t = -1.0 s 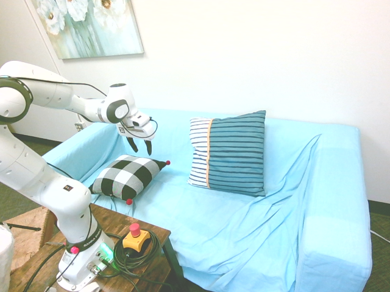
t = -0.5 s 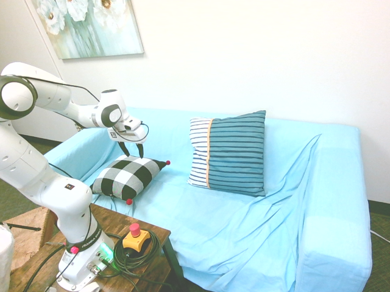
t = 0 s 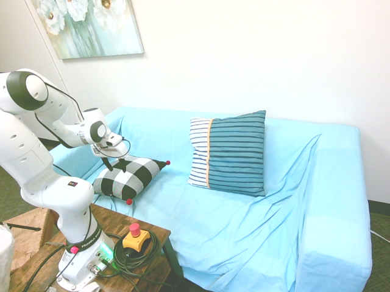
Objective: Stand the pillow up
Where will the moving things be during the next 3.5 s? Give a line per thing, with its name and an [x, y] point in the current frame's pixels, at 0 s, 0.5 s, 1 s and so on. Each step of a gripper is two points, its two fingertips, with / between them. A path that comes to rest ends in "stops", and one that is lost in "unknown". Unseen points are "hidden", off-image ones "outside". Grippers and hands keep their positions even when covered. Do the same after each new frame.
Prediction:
black and white checkered pillow: [127, 177] [127, 177] [127, 177] [130, 175] [135, 162] [146, 148] [152, 144] [152, 144]
robot gripper: [112, 171]/[124, 172] [106, 184]/[119, 186] [100, 197]/[113, 200] [103, 192]/[116, 195] [112, 162]/[124, 166] [125, 132]/[137, 135] [133, 123]/[146, 125] [136, 126]/[150, 127]

